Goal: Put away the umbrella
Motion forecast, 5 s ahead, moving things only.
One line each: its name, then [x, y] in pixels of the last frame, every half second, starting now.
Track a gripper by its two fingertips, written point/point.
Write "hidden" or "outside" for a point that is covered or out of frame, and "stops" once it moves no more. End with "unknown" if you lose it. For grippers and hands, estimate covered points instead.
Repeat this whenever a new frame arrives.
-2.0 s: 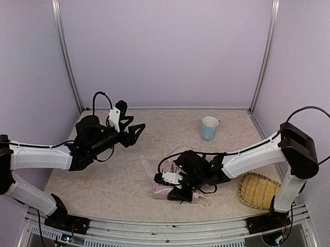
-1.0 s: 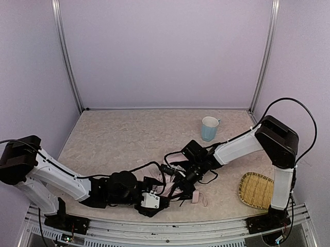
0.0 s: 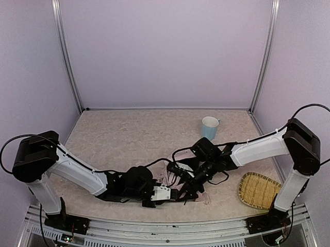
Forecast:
pink and black folding umbrella: [183, 179] [183, 176] [183, 175] [184, 174] [184, 174] [185, 174] [185, 172] [187, 171] [189, 168] stops
robot's left gripper: [168, 191]/[168, 199] [169, 188]/[169, 194] [170, 188]/[170, 193] [172, 189]/[172, 194] [170, 189]/[170, 194] [156, 179]/[156, 191] [151, 175]/[153, 188] [157, 181]/[159, 190] [164, 193]/[164, 193] [178, 202]/[178, 202] [170, 196]/[170, 197]
robot's right gripper: [177, 199]/[177, 190] [186, 189]/[190, 171] [184, 197]/[183, 177] [182, 193]/[181, 175] [180, 190]/[180, 182] [179, 191]/[179, 184] [181, 187]/[181, 181] [185, 178]/[186, 172] [189, 169]/[191, 163] [191, 166]/[194, 161] [184, 170]/[195, 157]

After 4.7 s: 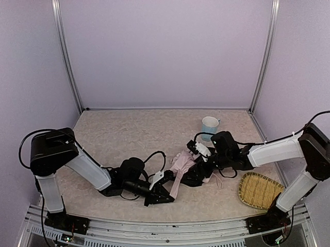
pink and black folding umbrella: [190, 168] [190, 165] [190, 164] [189, 162] [189, 157] [193, 152] [194, 149] [184, 165] [174, 180] stops
robot's left gripper: [173, 200]/[173, 200] [169, 197]/[169, 198] [169, 201]/[169, 201] [170, 206]/[170, 206] [175, 210]/[175, 210] [170, 190]/[170, 191] [181, 155]/[181, 155] [175, 142]/[175, 142] [170, 137]/[172, 142] [145, 107]/[154, 119] [169, 194]/[161, 220]
robot's right gripper: [187, 172]/[194, 162] [191, 166]/[204, 153] [199, 175]/[209, 168] [197, 174]/[199, 173] [197, 157]/[198, 155] [203, 158]/[202, 154] [206, 166]/[203, 161] [192, 192]/[191, 189] [187, 200]/[187, 198] [186, 200]/[186, 198] [184, 199]/[185, 198]

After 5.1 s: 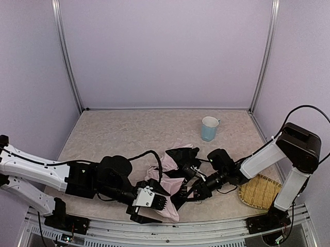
pink and black folding umbrella: [172, 181] [173, 179] [174, 177] [174, 175] [173, 175] [173, 177] [173, 180] [172, 183] [172, 182] [176, 182] [181, 177]
robot's left gripper: [169, 195]/[161, 221] [167, 173]/[167, 173] [174, 172]/[175, 172] [174, 173]/[174, 173] [174, 174]/[174, 174] [173, 172]/[174, 176] [152, 127]/[161, 132] [146, 162]/[151, 176] [159, 188]/[158, 207] [167, 191]/[167, 199] [171, 188]/[171, 196]
robot's right gripper: [184, 199]/[185, 198] [184, 200]/[184, 198] [182, 200]/[183, 198] [185, 187]/[193, 178] [166, 199]/[170, 177] [167, 189]/[168, 183] [167, 201]/[167, 196] [168, 202]/[168, 200] [169, 200]/[168, 199] [172, 199]/[172, 197] [183, 191]/[185, 179]

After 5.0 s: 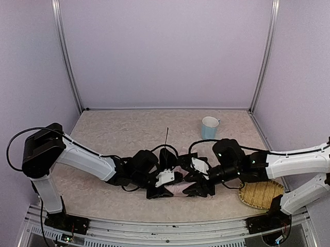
pink and black folding umbrella: [181, 177] [181, 176] [179, 176] [178, 177] [178, 178] [178, 180] [179, 184] [172, 191] [168, 194] stops
robot's left gripper: [171, 188]/[171, 195] [170, 189]/[170, 194] [169, 189]/[169, 194] [150, 145]/[155, 154] [161, 153]/[164, 156] [175, 180]/[176, 180] [180, 185]/[180, 186] [174, 178]/[176, 184] [146, 135]/[152, 141] [157, 188]/[157, 207] [166, 192]/[164, 209]
robot's right gripper: [184, 191]/[185, 179] [182, 200]/[182, 180] [179, 190]/[179, 185] [178, 192]/[178, 187] [178, 192]/[178, 187] [179, 194]/[179, 188] [180, 199]/[180, 193] [175, 202]/[175, 197] [172, 207]/[172, 204] [172, 204]/[172, 202] [172, 203]/[172, 201]

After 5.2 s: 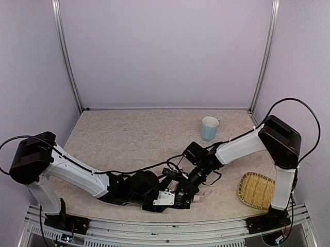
pink and black folding umbrella: [170, 193] [181, 187] [185, 183] [185, 183] [185, 182] [182, 182] [180, 171] [181, 137] [178, 129] [182, 133] [178, 158]
robot's left gripper: [168, 192]/[167, 206] [177, 191]/[177, 198] [178, 188]/[178, 193] [178, 189]/[177, 194] [177, 189]/[177, 194] [172, 187]/[171, 194] [154, 157]/[155, 171] [153, 159]/[155, 177] [167, 163]/[168, 170] [163, 167]/[163, 167] [180, 150]/[180, 150]
robot's right gripper: [174, 201]/[175, 199] [188, 176]/[191, 171] [188, 195]/[189, 179] [186, 199]/[185, 180] [188, 194]/[187, 173] [181, 191]/[181, 183] [186, 185]/[187, 177] [186, 145]/[188, 136] [184, 137]/[184, 127] [191, 140]/[191, 131] [181, 175]/[179, 166]

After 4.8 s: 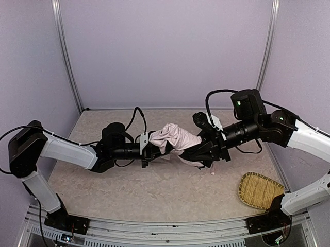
pink and black folding umbrella: [181, 144] [174, 175] [168, 195] [170, 205] [172, 205] [174, 203] [182, 200] [182, 201] [182, 202] stops
robot's left gripper: [169, 150]/[170, 151] [180, 158]/[180, 158] [169, 172]/[169, 173] [148, 127]/[153, 133] [154, 177]/[156, 198] [169, 196]/[167, 213] [176, 199]/[174, 208] [175, 201]/[174, 209] [175, 201]/[174, 209] [175, 201]/[173, 210] [176, 204]/[174, 212]
robot's right gripper: [190, 156]/[188, 148] [174, 197]/[173, 190] [168, 209]/[169, 204] [171, 215]/[172, 211] [175, 213]/[176, 210] [176, 211]/[177, 209] [184, 195]/[187, 191] [188, 168]/[193, 165] [183, 179]/[185, 178] [183, 178]/[183, 178] [182, 154]/[182, 154]

